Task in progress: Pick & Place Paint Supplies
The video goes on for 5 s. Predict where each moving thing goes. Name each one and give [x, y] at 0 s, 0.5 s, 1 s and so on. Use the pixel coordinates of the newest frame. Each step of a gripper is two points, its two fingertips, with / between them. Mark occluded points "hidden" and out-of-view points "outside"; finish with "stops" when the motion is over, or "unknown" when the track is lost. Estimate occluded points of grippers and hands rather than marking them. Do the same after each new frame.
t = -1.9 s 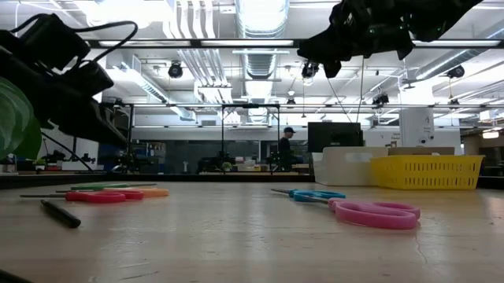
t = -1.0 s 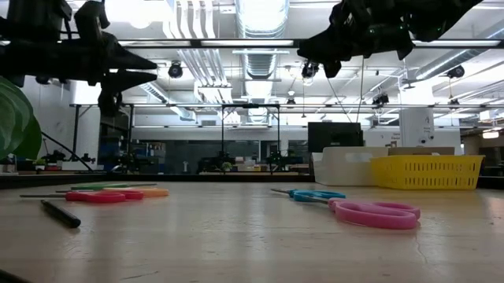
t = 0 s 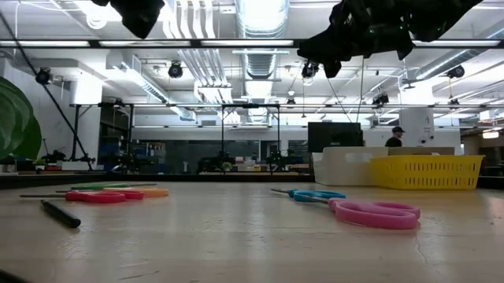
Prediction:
black paintbrush with silver ferrule: [60, 213] [60, 213] [60, 213] [60, 213] [48, 214] [54, 202] [77, 180] [165, 79] [230, 62] [278, 100] [292, 149]
robot's left gripper: [163, 6]/outside [166, 46]/[152, 33] [140, 129]/[122, 120] [75, 179]/[43, 179] [64, 213]/[30, 216] [57, 219]/[54, 219] [91, 180]/[89, 181] [172, 74]/[171, 74] [238, 47]/[237, 47] [287, 94]/[288, 94] [294, 153]/[294, 153]

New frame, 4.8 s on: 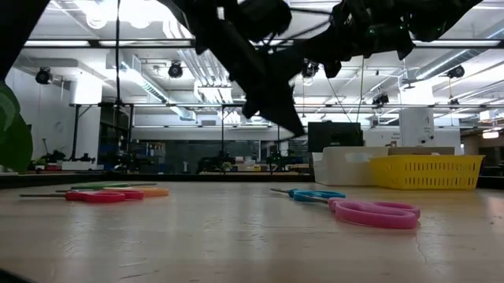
black paintbrush with silver ferrule: [296, 137] [285, 167] [275, 185] [274, 189] stops
robot's left gripper: [299, 131]/[299, 131] [289, 171]/[290, 172] [283, 180]/[283, 180] [280, 186]/[281, 186] [285, 181]/[290, 179] [284, 98]/[288, 94] [191, 54]/[191, 49] [143, 60]/[140, 54] [138, 86]/[135, 80] [137, 94]/[134, 89] [137, 94]/[134, 89]

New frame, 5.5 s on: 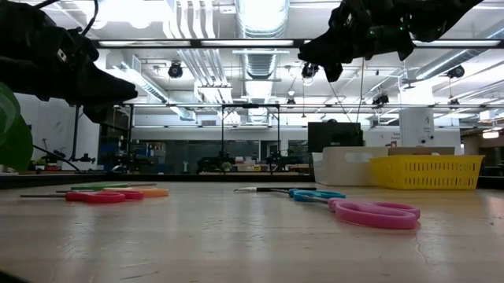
black paintbrush with silver ferrule: [276, 189] [276, 189] [276, 189] [276, 189] [276, 189] [276, 189] [276, 189] [278, 189] [279, 189] [279, 178] [283, 133]
robot's right gripper: [299, 49]/[298, 55] [301, 70]/[301, 75] [301, 88]/[298, 92] [282, 140]/[279, 143] [274, 177]/[273, 177] [282, 183]/[279, 183] [283, 187]/[282, 186] [292, 192]/[290, 191] [292, 192]/[292, 192] [286, 180]/[286, 180] [283, 130]/[283, 130]

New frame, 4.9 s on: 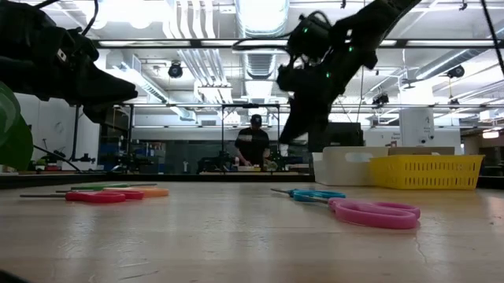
black paintbrush with silver ferrule: [275, 142] [313, 97] [332, 133] [343, 166] [343, 180] hidden hidden hidden hidden hidden hidden
robot's right gripper: [280, 142]/[280, 143] [319, 98]/[320, 98] [347, 120]/[348, 121] [343, 162]/[343, 162] [339, 168]/[345, 169] [335, 159]/[342, 161] [312, 102]/[317, 105] [291, 32]/[293, 39] [296, 32]/[296, 40] outside/[296, 8] outside/[245, 2]

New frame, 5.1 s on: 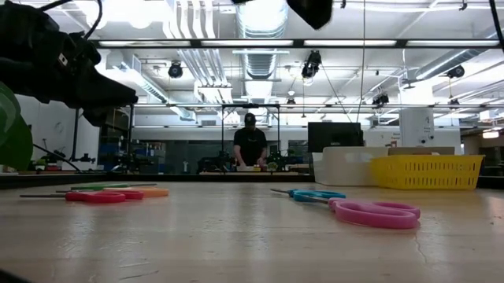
black paintbrush with gold ferrule: [8, 278] [8, 278] [8, 278] [8, 278] [26, 275] [111, 261] [143, 243] [150, 238] [149, 238] [202, 153] [222, 47]
robot's left gripper: [137, 100]/[134, 95] [137, 103]/[135, 98] [137, 106]/[135, 102] stops
robot's right gripper: outside/[232, 1] [130, 8]/[154, 32] [15, 97]/[66, 117] outside/[35, 180] outside/[55, 237] [109, 251]/[143, 243] [142, 248]/[166, 239] [146, 250]/[148, 249] [145, 236]/[146, 236] [191, 145]/[191, 146] [220, 29]/[220, 30]

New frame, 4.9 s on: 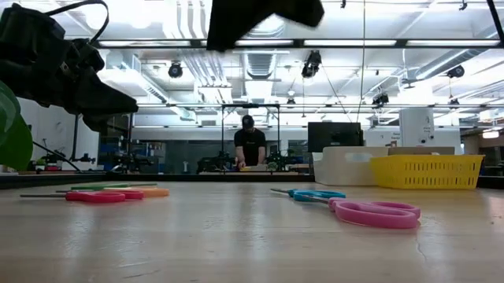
black paintbrush with gold ferrule: [222, 47] hidden [299, 24] [328, 72] [337, 117] [338, 139] [340, 161] [340, 178] hidden hidden hidden
robot's right gripper: [216, 51]/[216, 51] outside [299, 24]/[299, 24] [327, 72]/[328, 72] [337, 116]/[337, 116] [331, 146]/[331, 146] [334, 163]/[334, 163] [331, 162]/[336, 164] [329, 159]/[337, 162] [323, 119]/[329, 123] [316, 87]/[321, 92]

